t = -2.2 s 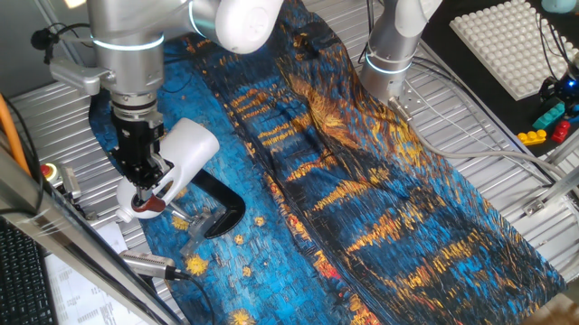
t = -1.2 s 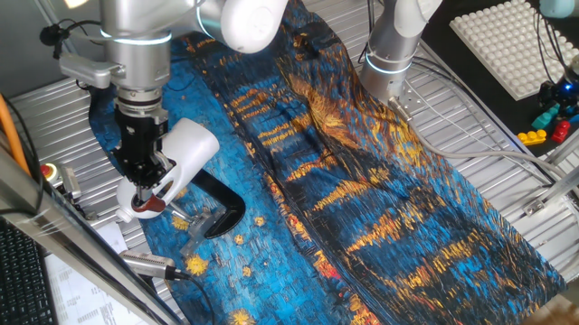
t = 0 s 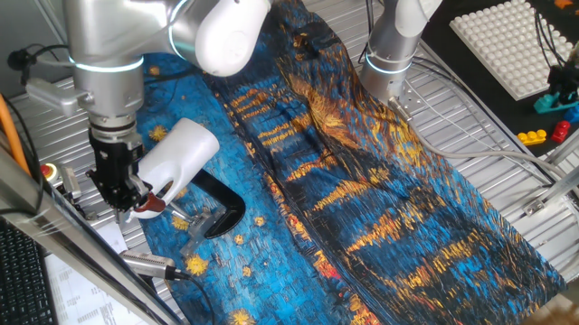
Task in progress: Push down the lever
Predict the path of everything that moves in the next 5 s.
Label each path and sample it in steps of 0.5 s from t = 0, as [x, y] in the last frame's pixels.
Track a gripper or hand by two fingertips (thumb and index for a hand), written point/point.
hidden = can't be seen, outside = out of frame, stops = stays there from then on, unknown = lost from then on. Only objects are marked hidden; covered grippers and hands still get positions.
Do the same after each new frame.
teal toy block: [555, 102] [559, 93] [561, 87] [560, 86] [556, 86] [546, 76] [534, 72] [519, 71] [519, 76] stops
human hand: outside outside outside outside outside outside outside outside outside [39, 303]/[58, 291] [152, 265]/[183, 253]

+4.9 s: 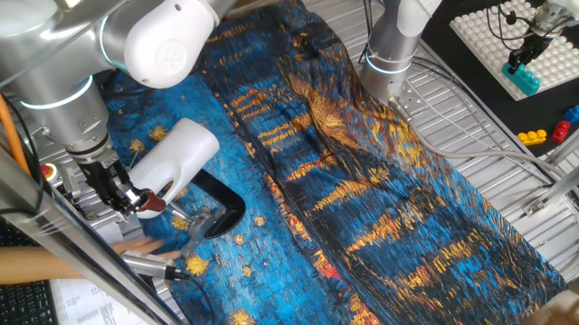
lever with red-brown handle: [160, 207] [161, 206] [161, 206] [162, 204] [163, 202] [165, 200] [166, 198] [170, 194] [174, 189] [176, 186] [182, 181]
human hand: [149, 265]/[180, 255] [164, 265]/[195, 249] [167, 265]/[200, 246] stops
gripper: [133, 217]/[133, 217] [134, 217]/[134, 217] [134, 217]/[134, 217] [134, 216]/[134, 216] [139, 214]/[139, 214] [141, 214]/[141, 214] [144, 212]/[144, 212] [151, 208]/[151, 208] [156, 205]/[156, 205] [164, 200]/[164, 200] [169, 198]/[169, 198]

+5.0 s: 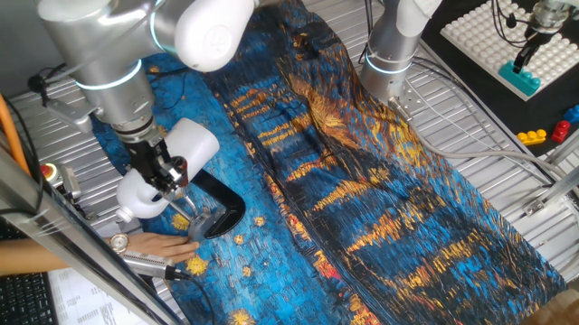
lever with red-brown handle: [182, 181] [185, 177] [190, 174] [194, 172] [197, 170] stops
human hand: [167, 264]/[199, 246] [167, 264]/[199, 246] [167, 264]/[199, 246] [167, 264]/[199, 246] [167, 264]/[199, 246] [167, 264]/[199, 246] [167, 264]/[200, 246] [140, 273]/[168, 258] [93, 288]/[115, 278] outside outside
gripper: [171, 197]/[171, 197] [178, 194]/[178, 194] [185, 192]/[185, 192] [192, 190]/[192, 190] [197, 190]/[197, 190] [201, 189]/[201, 189] [204, 188]/[204, 188] [199, 192]/[199, 192] [186, 195]/[186, 195] stops

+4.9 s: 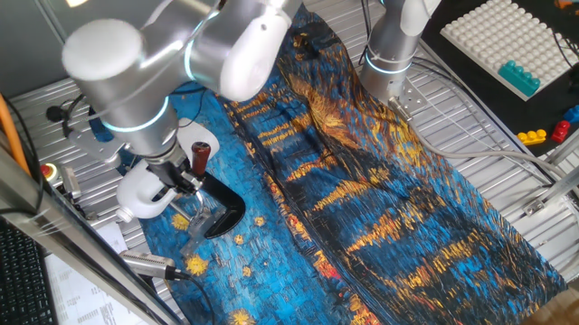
blue toy block: [573, 114] [573, 114] [573, 114] [573, 111] [573, 99] [573, 87] [570, 83] [567, 80] [565, 77] [563, 73] [557, 69]
gripper: [188, 193]/[188, 193] [187, 194]/[187, 194] [192, 193]/[192, 193] [190, 189]/[190, 189] [193, 184]/[193, 184] [194, 183]/[188, 181] [196, 178]/[189, 175] [199, 175]/[192, 172] [199, 171]/[192, 168] [201, 166]/[194, 163] [201, 167]/[193, 164]

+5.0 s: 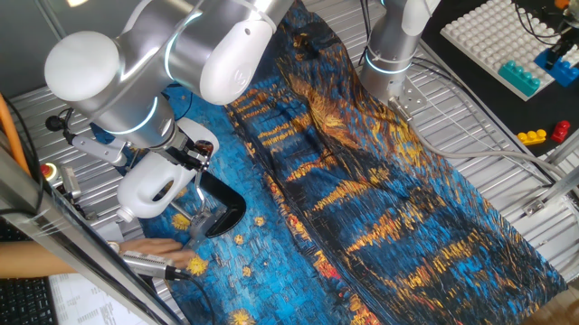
lever with red-brown handle: [202, 167] [204, 166] [207, 165] [210, 165] [213, 165] [214, 166] [215, 166] [217, 167] [219, 168] stops
blue toy block: [557, 69] [548, 69] [541, 68] [537, 68] [534, 68] [533, 70] [533, 70] [532, 70] [536, 69] stops
gripper: [201, 167]/[193, 164] [203, 166]/[196, 164] [206, 168]/[199, 165] [210, 161]/[202, 158] [209, 160]/[209, 160] [215, 160]/[208, 158] [216, 159]/[209, 157] [220, 158]/[213, 155] [222, 159]/[215, 156] stops

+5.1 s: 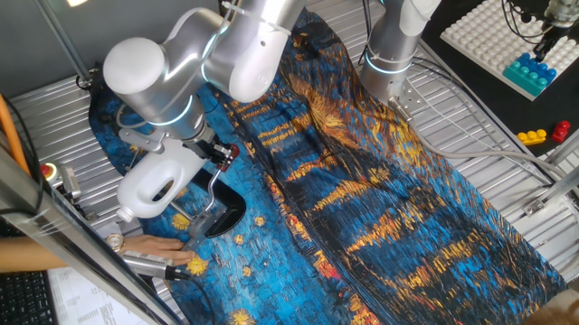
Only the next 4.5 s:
gripper: [224, 162]/[217, 160] [225, 164]/[218, 162] [225, 166]/[219, 164] [226, 169]/[219, 167] [227, 173]/[220, 171] [227, 175]/[221, 172] [228, 167]/[221, 164] [226, 153]/[219, 150] [198, 148]/[198, 148] [158, 151]/[158, 151]

